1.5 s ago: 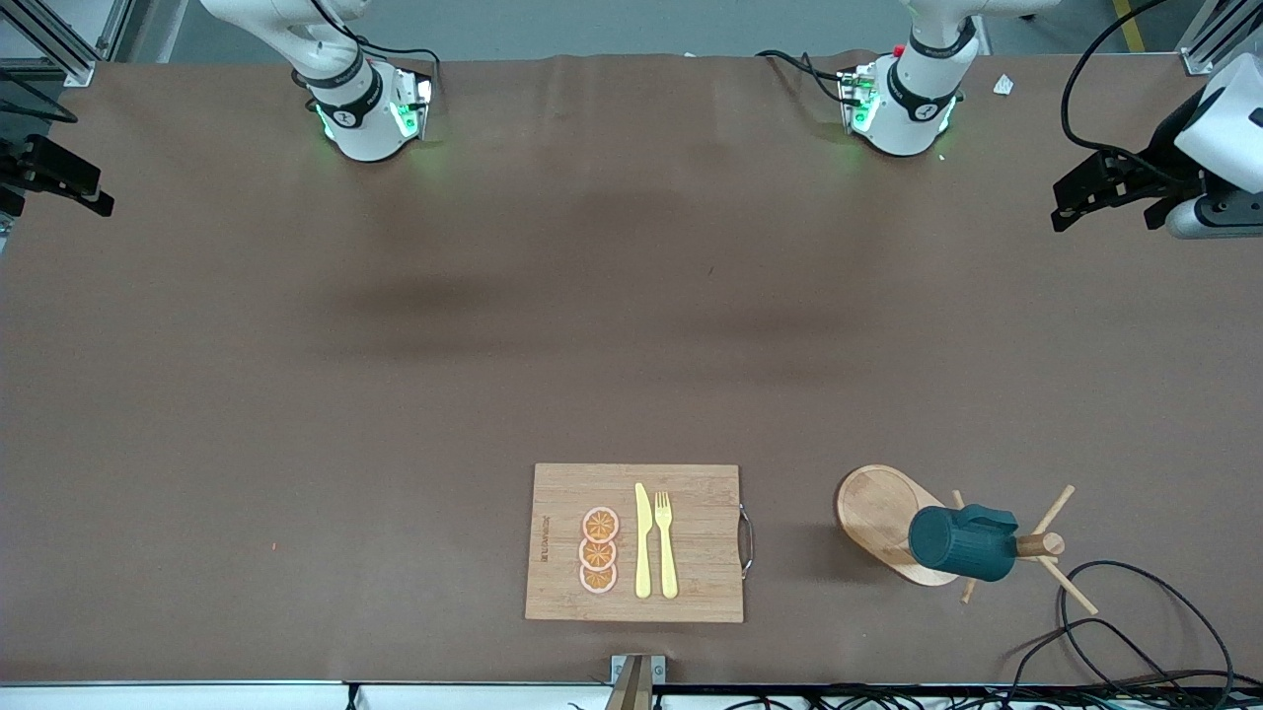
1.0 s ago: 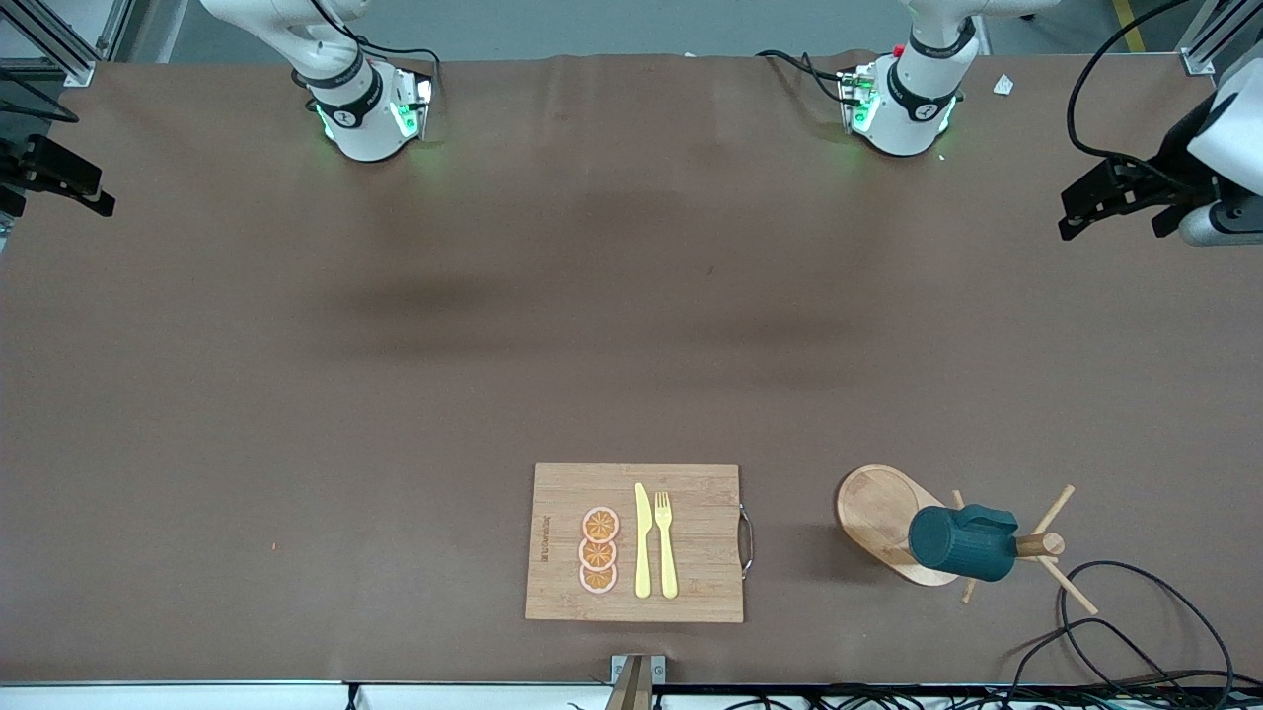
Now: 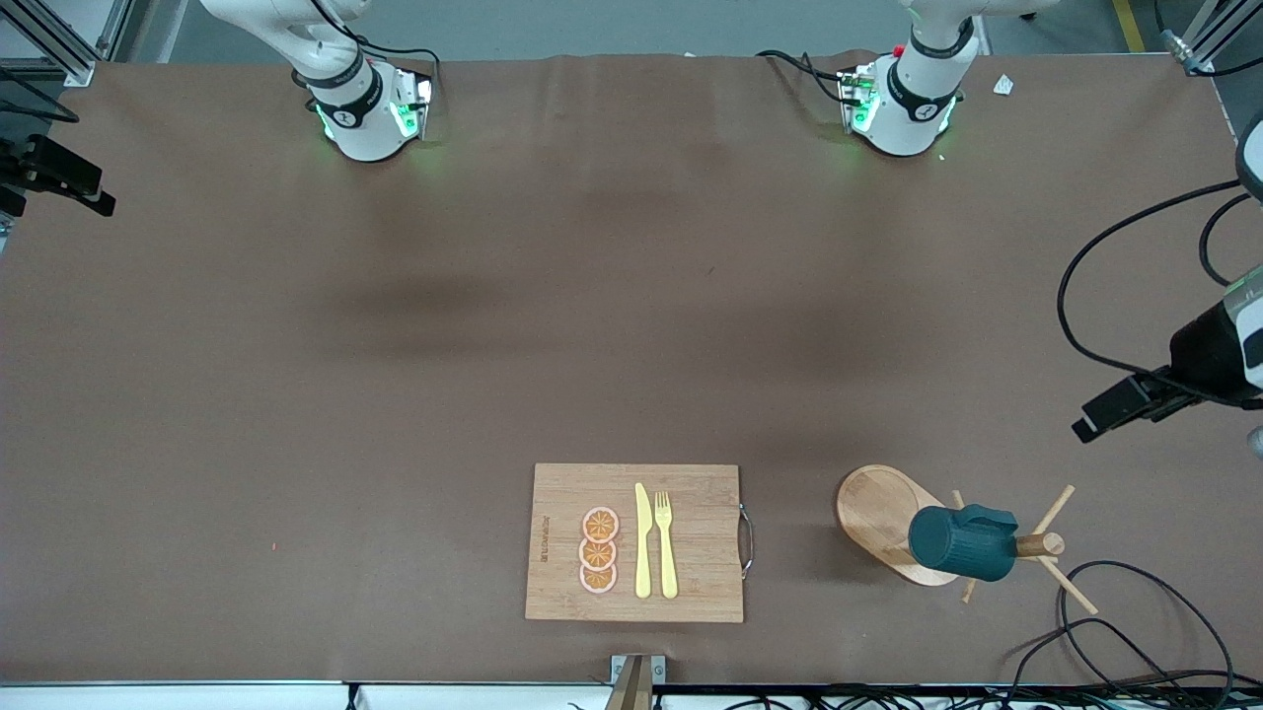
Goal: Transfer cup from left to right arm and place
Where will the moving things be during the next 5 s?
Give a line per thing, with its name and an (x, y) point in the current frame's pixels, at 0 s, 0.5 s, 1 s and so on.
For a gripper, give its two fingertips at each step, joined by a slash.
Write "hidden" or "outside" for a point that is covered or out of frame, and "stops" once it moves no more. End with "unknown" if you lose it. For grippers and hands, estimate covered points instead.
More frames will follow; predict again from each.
robot's left gripper: (1081, 434)/(1145, 415) (1058, 481)/(1088, 439) (1029, 509)/(1026, 453) (1020, 519)/(1002, 463) (1010, 525)/(986, 468) (1000, 540)/(977, 483) (992, 554)/(966, 496) (983, 561)/(954, 503) (979, 561)/(951, 504) (980, 566)/(952, 511) (979, 566)/(954, 517)

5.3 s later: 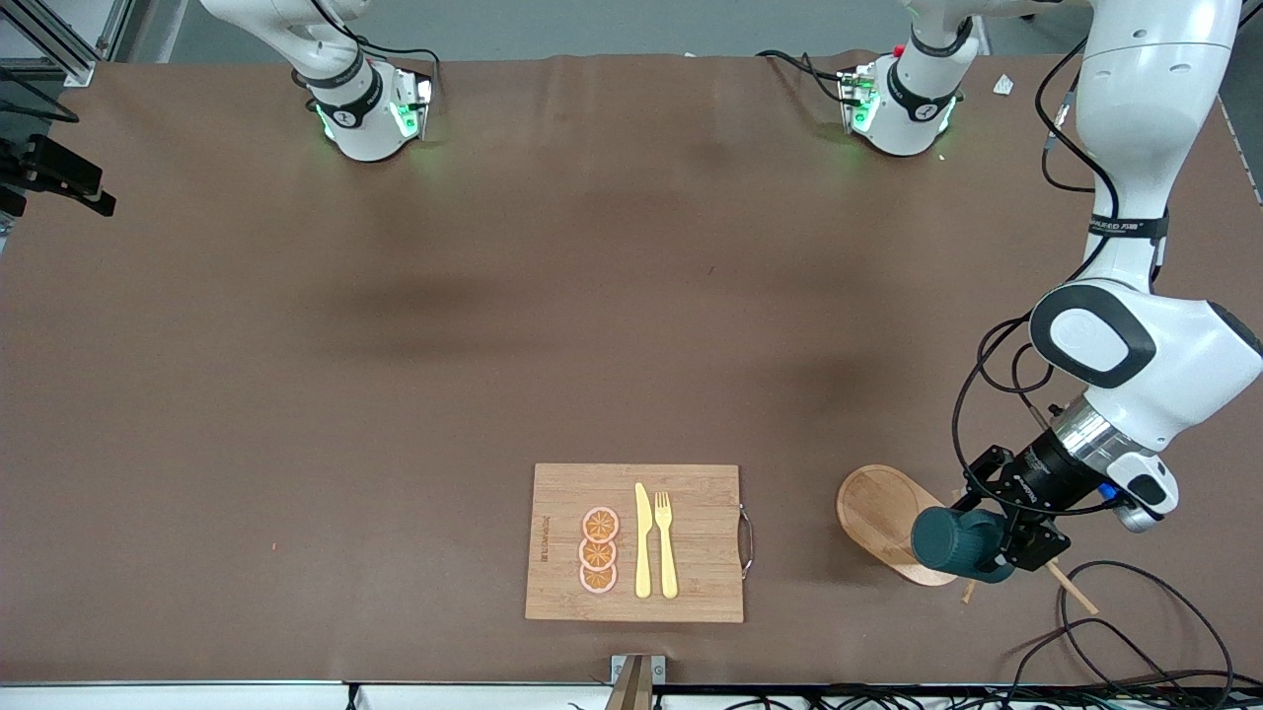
dark teal cup: (963, 542) (961, 535) (931, 505) (847, 462) (742, 414) (657, 370) (603, 338) (573, 332) (559, 348) (554, 360) (555, 370)
robot's left gripper: (982, 568)/(956, 519) (982, 562)/(956, 511) (949, 530)/(927, 478) (855, 490)/(850, 438) (750, 440)/(761, 392) (624, 384)/(658, 353) (571, 330)/(615, 312) (548, 324)/(595, 319) (537, 346)/(582, 348) (526, 358)/(570, 364) (535, 365)/(579, 371)
robot's right gripper: (26, 209)/(110, 208) (26, 209)/(110, 208) (26, 209)/(110, 208) (26, 209)/(109, 208) (26, 209)/(109, 208) (25, 209)/(109, 208) (24, 208)/(108, 208) (24, 208)/(108, 208) (24, 209)/(108, 209) (35, 219)/(117, 219) (73, 267)/(149, 268)

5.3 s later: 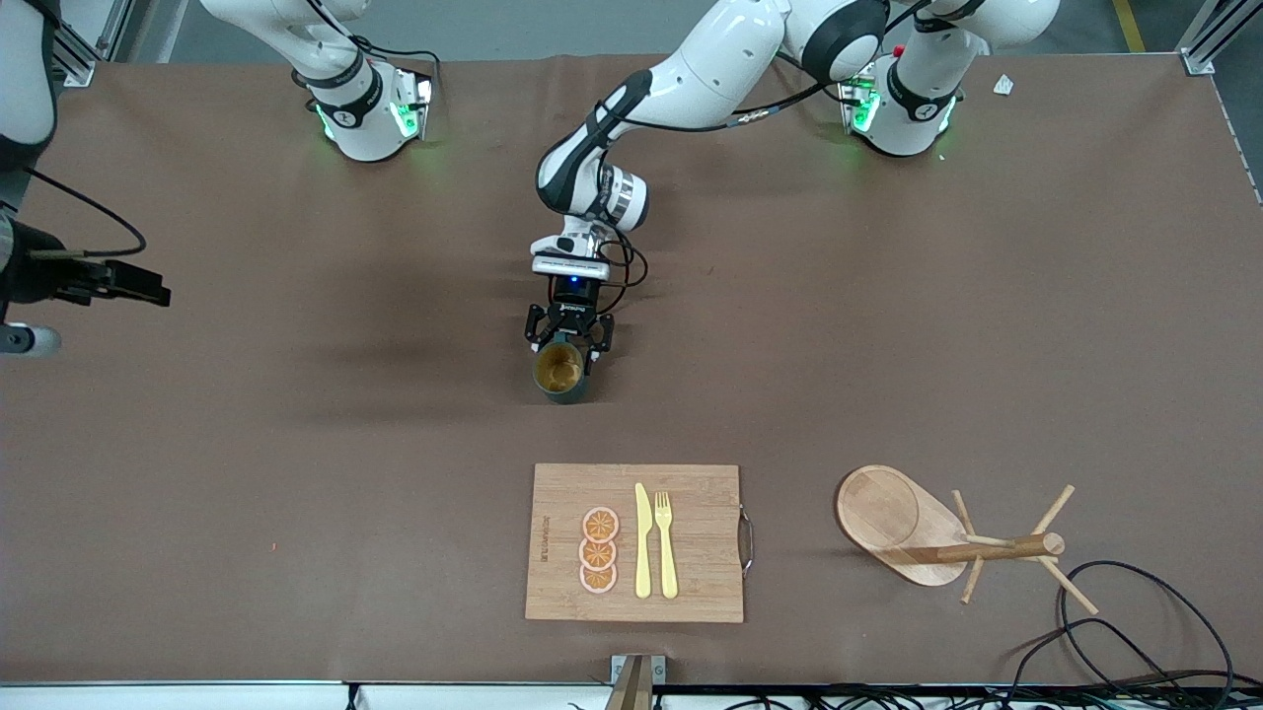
dark teal cup: (560, 373) (562, 376) (562, 377) (562, 377) (562, 377) (562, 377) (562, 377) (541, 377) (482, 380) (380, 379) (284, 376)
robot's left gripper: (540, 367)/(584, 373) (546, 357)/(598, 359) (549, 320)/(600, 318) (551, 279)/(603, 268) (592, 268)/(645, 240) (693, 319)/(746, 278) (801, 367)/(863, 325) (918, 344)/(998, 317) (1028, 268)/(1117, 263) (1089, 233)/(1176, 237) (1061, 225)/(1149, 231)
robot's right gripper: (92, 298)/(165, 299) (143, 324)/(211, 322) (271, 365)/(331, 369) (352, 383)/(407, 390) (438, 384)/(488, 390) (507, 363)/(556, 370) (522, 370)/(554, 374) (529, 376)/(532, 376) (471, 392)/(473, 391) (361, 395)/(363, 393) (251, 398)/(253, 396)

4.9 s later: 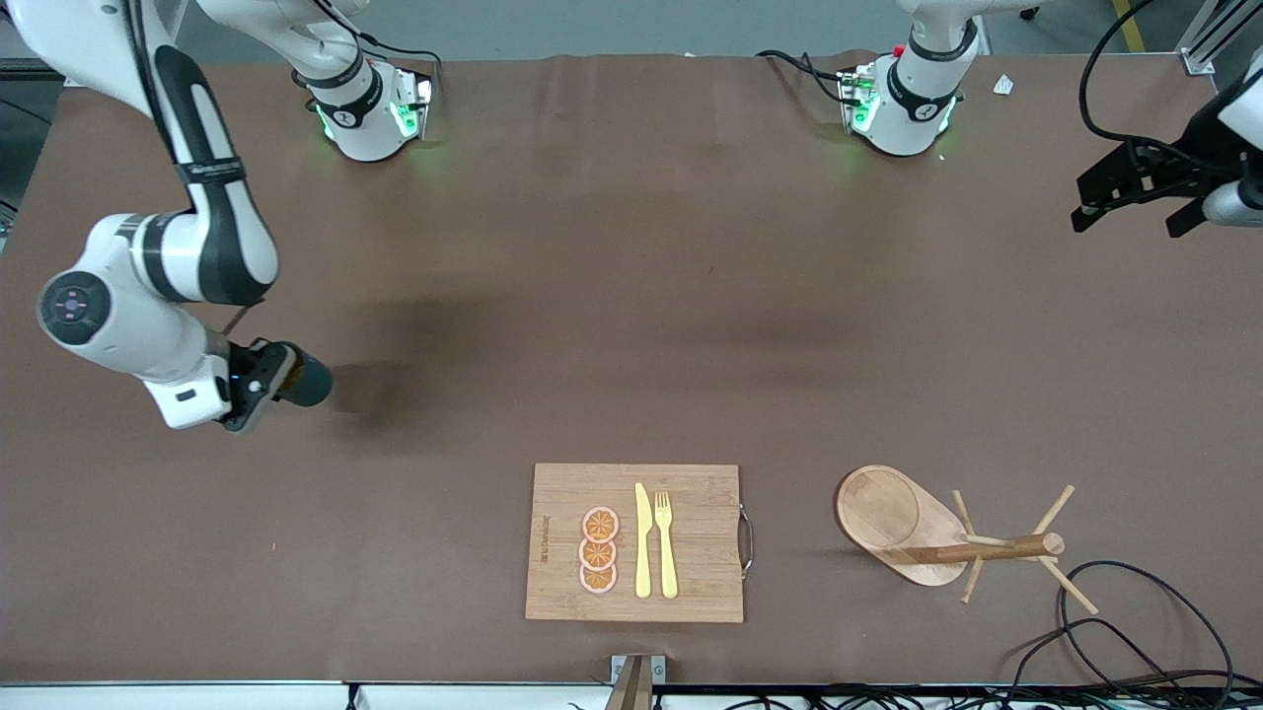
dark teal cup: (294, 377) (260, 373) (271, 375) stops
robot's left gripper: (1077, 227)/(1164, 231) (1040, 224)/(1129, 229) (1041, 228)/(1130, 233) (1036, 231)/(1124, 236) (1039, 229)/(1128, 233) (1040, 229)/(1129, 233) (1040, 229)/(1129, 233) (1041, 229)/(1130, 234) (1042, 231)/(1131, 235) (1047, 231)/(1137, 236) (1056, 233)/(1145, 233)
robot's right gripper: (275, 396)/(276, 394) (239, 395)/(239, 392) (259, 395)/(259, 393) (261, 399)/(263, 389) (239, 404)/(256, 357) (144, 363)/(192, 312) (81, 334)/(152, 299) (69, 313)/(145, 301) (22, 312)/(107, 302) (28, 282)/(111, 278) (16, 225)/(100, 222)

